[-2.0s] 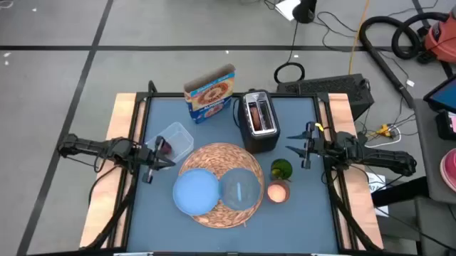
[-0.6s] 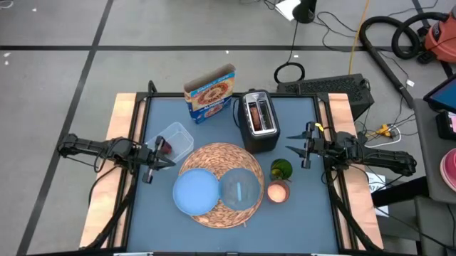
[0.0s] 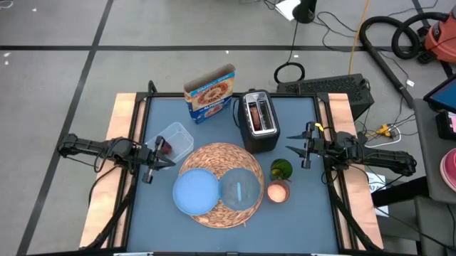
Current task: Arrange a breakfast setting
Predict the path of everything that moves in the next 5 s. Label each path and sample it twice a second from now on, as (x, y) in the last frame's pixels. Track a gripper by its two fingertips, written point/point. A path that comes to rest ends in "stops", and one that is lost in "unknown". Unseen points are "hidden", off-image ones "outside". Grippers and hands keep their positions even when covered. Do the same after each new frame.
robot's left gripper: (175, 165)/(175, 166) (175, 164)/(174, 165) (166, 156)/(165, 157) (159, 144)/(159, 145) (160, 139)/(160, 142) (163, 134)/(163, 137) (163, 134)/(162, 137) (163, 133)/(163, 137) (163, 128)/(162, 143) (164, 126)/(163, 144) (172, 118)/(178, 133)

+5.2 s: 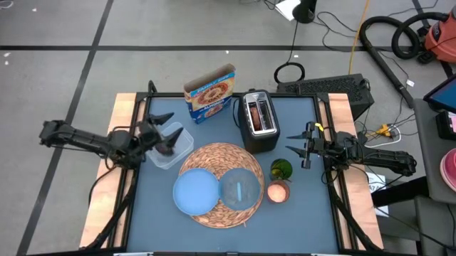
blue cereal box: (209, 94) (209, 94) (209, 94) (209, 94) (209, 94) (209, 94) (209, 92) (207, 89) (207, 88) (202, 85) (198, 82)
robot's left gripper: (176, 113)/(185, 128) (182, 114)/(193, 126) (179, 109)/(193, 119) (183, 106)/(196, 115) (187, 101)/(200, 109) (189, 100)/(201, 108) (192, 102)/(198, 107) (194, 104)/(196, 105) (197, 106)/(197, 106) (195, 101)/(195, 101) (191, 103)/(191, 103)

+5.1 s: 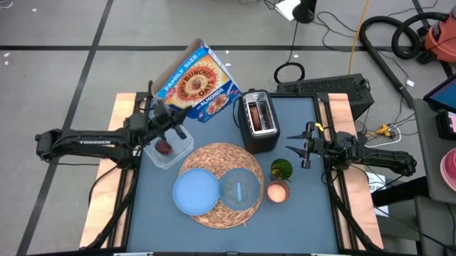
blue cereal box: (197, 82) (202, 102) (204, 119) (204, 130) (204, 138) (204, 138) (204, 137) (204, 137) (206, 136) (207, 135) (208, 133)
robot's left gripper: (192, 106)/(192, 106) (197, 124)/(197, 124) (197, 140)/(197, 140) (195, 154)/(195, 154) (195, 154)/(195, 154) (195, 154)/(195, 154) (195, 154)/(195, 154) (196, 153)/(196, 153) (197, 152)/(197, 152) stops
robot's right gripper: (285, 147)/(286, 139) (285, 147)/(286, 139) (285, 146)/(286, 140) (286, 145)/(286, 140) (286, 143)/(286, 138) (286, 147)/(286, 134) (286, 147)/(286, 135) (301, 140)/(294, 127) (284, 133)/(280, 117) (269, 132)/(264, 114) (254, 144)/(247, 126)

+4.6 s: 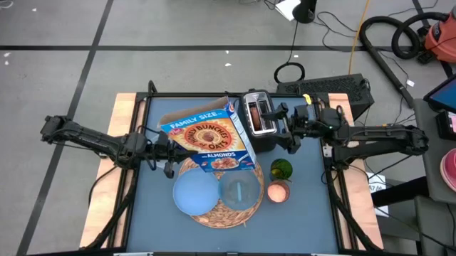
blue cereal box: (207, 135) (208, 132) (207, 131) (207, 131) (207, 132) (207, 134) (207, 135) (208, 135) (216, 128) (232, 114) (248, 104)
robot's right gripper: (265, 133)/(261, 115) (252, 147)/(244, 129) (238, 153)/(232, 133) (233, 148)/(229, 132) (231, 140)/(230, 133) (231, 138)/(230, 135) (231, 137)/(230, 135) (231, 137)/(231, 135) (237, 126)/(237, 124) (254, 116)/(253, 113) (278, 106)/(277, 104)

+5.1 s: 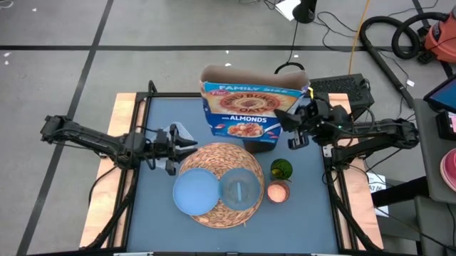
blue cereal box: (252, 102) (251, 102) (245, 110) (243, 112) (241, 115) (239, 118) (239, 119) (239, 118) (240, 119) (242, 117) (245, 123)
robot's left gripper: (198, 143)/(198, 149) (209, 145)/(208, 157) (215, 143)/(214, 160) (215, 139)/(215, 157) (217, 129)/(219, 147) (218, 126)/(219, 144) (218, 126)/(219, 143) (218, 130)/(219, 140) (218, 129)/(219, 140) (218, 129)/(219, 140) (211, 131)/(212, 142)
robot's right gripper: (278, 106)/(278, 104) (278, 107)/(277, 104) (270, 111)/(270, 111) (258, 116)/(258, 116) (259, 121)/(259, 121) (259, 121)/(259, 121) (257, 121)/(257, 121) (256, 121)/(256, 121) (255, 126)/(254, 118) (255, 137)/(253, 122) (271, 145)/(269, 131)

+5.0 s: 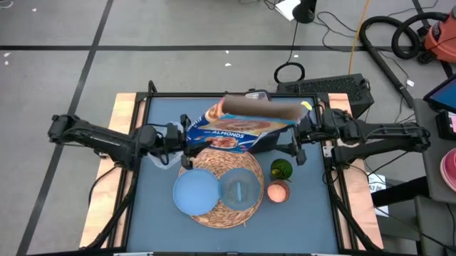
blue cereal box: (245, 123) (228, 140) (212, 157) (208, 162) (205, 167) stops
robot's left gripper: (211, 131)/(212, 142) (193, 140)/(191, 150) (181, 151)/(179, 160) (168, 151)/(165, 160) (168, 151)/(166, 161) (171, 150)/(170, 160) stops
robot's right gripper: (271, 145)/(269, 131) (274, 152)/(272, 139) (274, 151)/(272, 139) (270, 151)/(268, 139) (265, 153)/(264, 141) stops

